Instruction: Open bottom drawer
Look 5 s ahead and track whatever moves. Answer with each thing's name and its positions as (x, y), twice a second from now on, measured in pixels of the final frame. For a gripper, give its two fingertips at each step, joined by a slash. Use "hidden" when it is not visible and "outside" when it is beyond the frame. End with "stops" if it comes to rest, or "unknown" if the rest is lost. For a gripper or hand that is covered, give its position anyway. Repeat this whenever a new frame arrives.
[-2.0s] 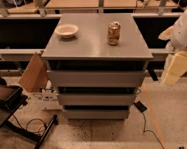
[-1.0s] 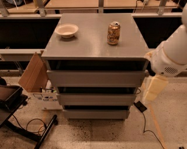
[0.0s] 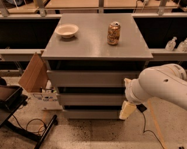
robot gripper with yellow fingers: (124, 79)/(122, 118) (122, 81)/(120, 119) (115, 87)/(113, 123) (113, 94)/(110, 126) (114, 98)/(110, 128) (113, 100)/(109, 129) (110, 104)/(107, 132) (108, 108)/(106, 136) (105, 111)/(104, 138) (106, 108)/(105, 135) (106, 105)/(106, 132)

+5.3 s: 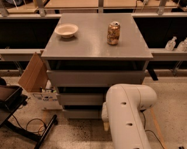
gray bottom drawer: (96, 113) (96, 113) (96, 114) (96, 117) stops
robot gripper with yellow fingers: (107, 103)/(106, 130) (107, 106)/(106, 121) (106, 110)/(106, 113) (106, 117)/(105, 122) (106, 119)/(105, 124) (106, 119)/(105, 124) (106, 119)/(105, 124) (106, 119)/(105, 124) (106, 119)/(105, 124) (106, 118)/(105, 126) (106, 113)/(105, 130)

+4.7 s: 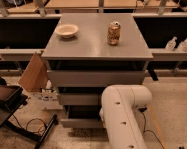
gray bottom drawer: (96, 118) (96, 118) (96, 119) (96, 121) (96, 123) (96, 124) (96, 125) stops
robot gripper with yellow fingers: (106, 116)/(105, 127) (106, 112)/(105, 132) (106, 115)/(106, 134) (107, 123)/(107, 135) (108, 130)/(108, 137) (108, 131)/(109, 137) (110, 134)/(110, 140) (110, 132)/(110, 141) (110, 125)/(109, 146) (110, 122)/(109, 147) (110, 127)/(111, 141)

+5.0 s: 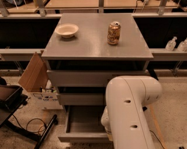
gray bottom drawer: (96, 125) (96, 125) (96, 125) (96, 125) (96, 126) (96, 127) (96, 127) (96, 127) (96, 128) (96, 129) (96, 130)
robot gripper with yellow fingers: (110, 127)/(111, 141) (116, 127)/(116, 132) (124, 124)/(124, 128) (123, 127)/(124, 131) (123, 130)/(123, 134) (123, 134)/(123, 137) (122, 135)/(122, 139) (122, 135)/(122, 139) (122, 133)/(122, 140) (122, 129)/(121, 143) (122, 128)/(120, 144)

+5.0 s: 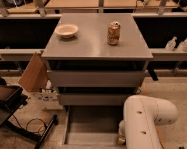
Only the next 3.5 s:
robot gripper with yellow fingers: (122, 128)/(120, 144) (122, 129)/(121, 143) (122, 130)/(122, 139) (125, 131)/(125, 134) (133, 132)/(133, 136) (137, 141)/(137, 145) (139, 142)/(139, 146) (139, 142)/(139, 146)

